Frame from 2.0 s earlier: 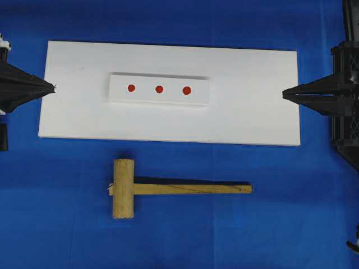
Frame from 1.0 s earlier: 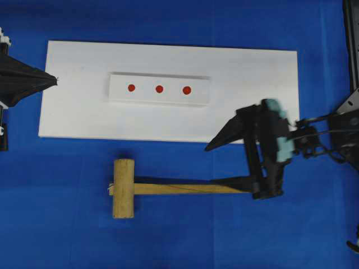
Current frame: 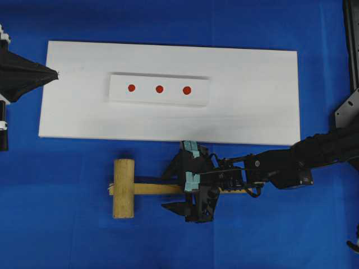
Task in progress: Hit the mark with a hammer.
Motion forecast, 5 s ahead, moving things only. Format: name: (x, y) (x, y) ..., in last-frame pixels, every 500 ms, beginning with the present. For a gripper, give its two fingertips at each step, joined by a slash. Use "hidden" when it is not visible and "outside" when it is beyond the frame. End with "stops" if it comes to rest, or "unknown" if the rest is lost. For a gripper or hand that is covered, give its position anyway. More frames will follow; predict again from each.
wooden mallet: (180, 189) (179, 185) (181, 184) (192, 174) (187, 121) (185, 92) (177, 80) (174, 76) stops
left gripper: (58, 72)/(58, 78) (57, 72)/(57, 78) (51, 72)/(51, 77) (51, 73)/(51, 78) (52, 73)/(52, 79) (52, 73)/(52, 79) (52, 72)/(52, 78) (52, 67)/(51, 78) (58, 57)/(55, 87) (89, 56)/(88, 86) (120, 56)/(122, 84)
right gripper: (161, 178)/(161, 205) (157, 178)/(156, 192) (157, 178)/(156, 191) (163, 168)/(163, 182) (158, 116)/(158, 127) (155, 85)/(155, 100) (146, 73)/(150, 88) (144, 69)/(150, 84) stops

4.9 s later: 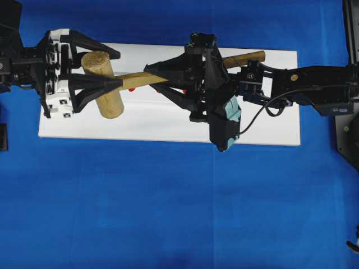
wooden mallet: (174, 77) (174, 80) (174, 84) (173, 87) (173, 92) (173, 92) (173, 93) (176, 94) (179, 94) (183, 84) (186, 70)
left gripper: (120, 55)/(122, 83) (120, 61)/(122, 88) (120, 67)/(121, 93) (119, 73)/(120, 99) (119, 77)/(119, 102) (119, 77)/(119, 103) (109, 76)/(109, 103) (84, 73)/(84, 104) (60, 70)/(59, 105) (45, 69)/(43, 106) (45, 70)/(45, 107)
right gripper: (144, 69)/(150, 85) (146, 70)/(152, 91) (149, 71)/(153, 98) (152, 72)/(155, 105) (158, 74)/(158, 102) (157, 82)/(157, 99) (159, 87)/(159, 98) (165, 88)/(164, 99) (170, 89)/(169, 99) (176, 79)/(173, 89) (179, 65)/(176, 75)

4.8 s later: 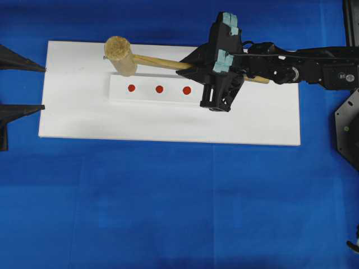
wooden mallet: (186, 67) (185, 75) (185, 83) (205, 75) (216, 79) (223, 87) (250, 83) (247, 91) (245, 88) (243, 83) (201, 91)
right gripper: (179, 62)/(176, 72) (179, 71)/(176, 81) (179, 80)/(175, 90) (198, 72)/(194, 83) (208, 75)/(204, 86) (216, 84)/(211, 95) (242, 80)/(235, 91) (240, 89)/(235, 99) (237, 85)/(231, 96) (235, 80)/(229, 91) (193, 88)/(189, 99)

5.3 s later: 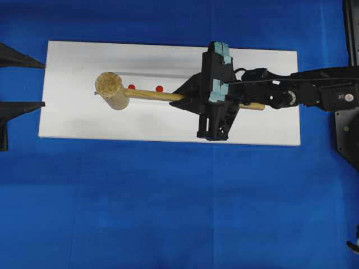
wooden mallet: (179, 96) (179, 96) (179, 96) (179, 96) (179, 96) (178, 97) (173, 103) (168, 108) (165, 111) (162, 114) (162, 115)
left gripper: (45, 66)/(45, 104) (66, 68)/(67, 105) (105, 69)/(107, 105) (124, 69)/(127, 104) (124, 72)/(126, 102) (123, 75)/(125, 100) (116, 75)/(124, 100) (111, 79)/(121, 100) (109, 87)/(116, 101) (107, 95)/(111, 102) (107, 98)/(111, 102)
right gripper: (173, 92)/(169, 104) (173, 93)/(169, 104) (173, 93)/(169, 104) (173, 93)/(169, 104) (173, 93)/(169, 104) (172, 92)/(169, 106) (170, 91)/(167, 116) (168, 92)/(166, 122) (167, 97)/(166, 121) (165, 101)/(166, 119) (166, 104)/(166, 119)

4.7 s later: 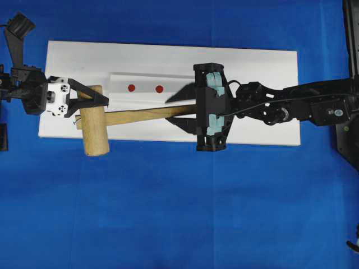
wooden mallet: (160, 115) (162, 115) (164, 115) (172, 114) (196, 112) (191, 134) (186, 156) (181, 178) (176, 182) (177, 187) (178, 190)
left gripper: (105, 99)/(109, 102) (108, 98)/(112, 101) (111, 98)/(115, 101) (104, 97)/(108, 101) (85, 96)/(87, 99) (84, 86)/(87, 98) (83, 77)/(86, 98) (81, 67)/(86, 97) stops
right gripper: (165, 103)/(165, 118) (166, 105)/(167, 119) (167, 108)/(168, 119) (175, 107)/(176, 119) (198, 105)/(199, 117) (192, 127)/(192, 139) (185, 149)/(186, 161) (178, 171)/(179, 183) (178, 175)/(178, 187) (180, 180)/(180, 192) (183, 182)/(183, 196)

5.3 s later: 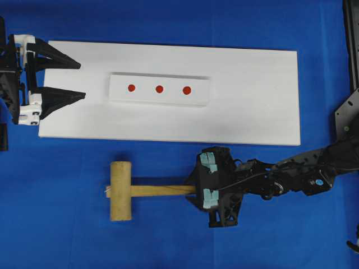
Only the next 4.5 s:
left gripper: (81, 66)/(85, 95) (81, 66)/(85, 95) (80, 67)/(85, 96) (78, 70)/(81, 100) (60, 73)/(60, 107) (47, 79)/(47, 113) (45, 81)/(44, 115) stops
right gripper: (184, 182)/(185, 198) (182, 174)/(185, 205) (191, 125)/(191, 161) (227, 80)/(225, 117) (267, 77)/(266, 112) (286, 82)/(283, 115) (288, 85)/(286, 117) stops

